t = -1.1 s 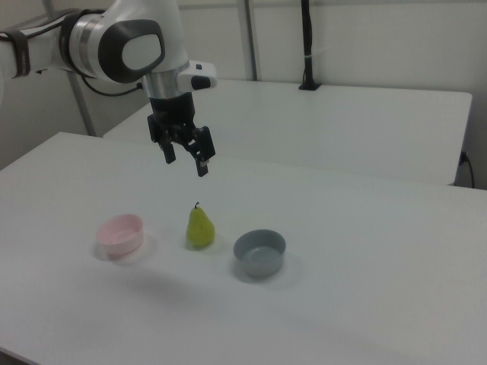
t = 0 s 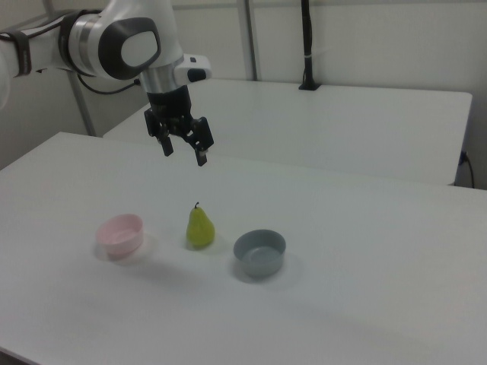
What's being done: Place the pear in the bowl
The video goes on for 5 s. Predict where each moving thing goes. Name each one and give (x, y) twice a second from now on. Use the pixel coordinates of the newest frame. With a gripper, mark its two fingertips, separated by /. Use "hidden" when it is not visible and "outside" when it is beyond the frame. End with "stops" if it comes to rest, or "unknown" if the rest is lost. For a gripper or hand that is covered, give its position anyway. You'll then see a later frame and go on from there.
green pear: (200, 228) (200, 228) (200, 228) (200, 228) (198, 221) (188, 194) (179, 166) (154, 159) (114, 178) (117, 204) (118, 219)
gripper: (203, 164)/(172, 155) (205, 169)/(176, 163) (206, 191)/(174, 190) (209, 223)/(176, 225) (215, 231)/(187, 234) (218, 211)/(192, 214) (214, 160)/(187, 163) (147, 158)/(121, 160) (128, 183)/(102, 187) (128, 210)/(102, 214) (133, 225)/(108, 230)

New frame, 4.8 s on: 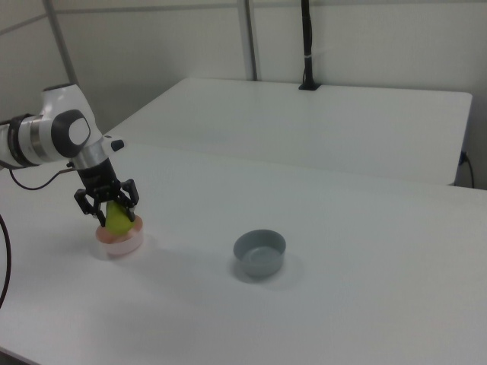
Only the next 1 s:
green pear: (118, 217) (119, 222) (120, 227)
gripper: (133, 220)/(107, 225) (136, 222)/(104, 228) (138, 201)/(106, 205)

